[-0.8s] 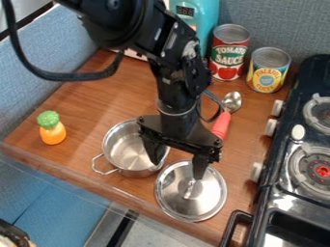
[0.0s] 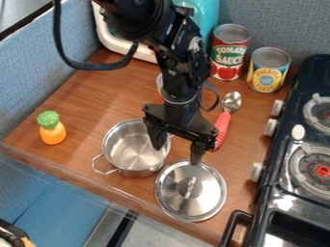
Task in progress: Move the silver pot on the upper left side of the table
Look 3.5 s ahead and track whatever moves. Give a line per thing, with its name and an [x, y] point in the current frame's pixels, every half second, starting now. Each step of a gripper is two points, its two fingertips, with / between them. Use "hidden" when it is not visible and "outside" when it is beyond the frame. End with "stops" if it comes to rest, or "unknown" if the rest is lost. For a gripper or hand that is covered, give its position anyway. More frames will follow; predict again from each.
silver pot: [136, 148] [136, 148] [126, 145] [115, 116] [103, 86] [100, 81] [101, 88] [103, 89]
silver pot lid: [191, 191] [191, 190] [190, 179] stops
black robot gripper: [158, 150]/[195, 165] [150, 163]/[178, 173] [146, 158]/[158, 165] [134, 121]/[145, 127] [122, 85]/[132, 90] [119, 79]/[128, 82] [121, 87]/[130, 91] [109, 65]/[133, 65]

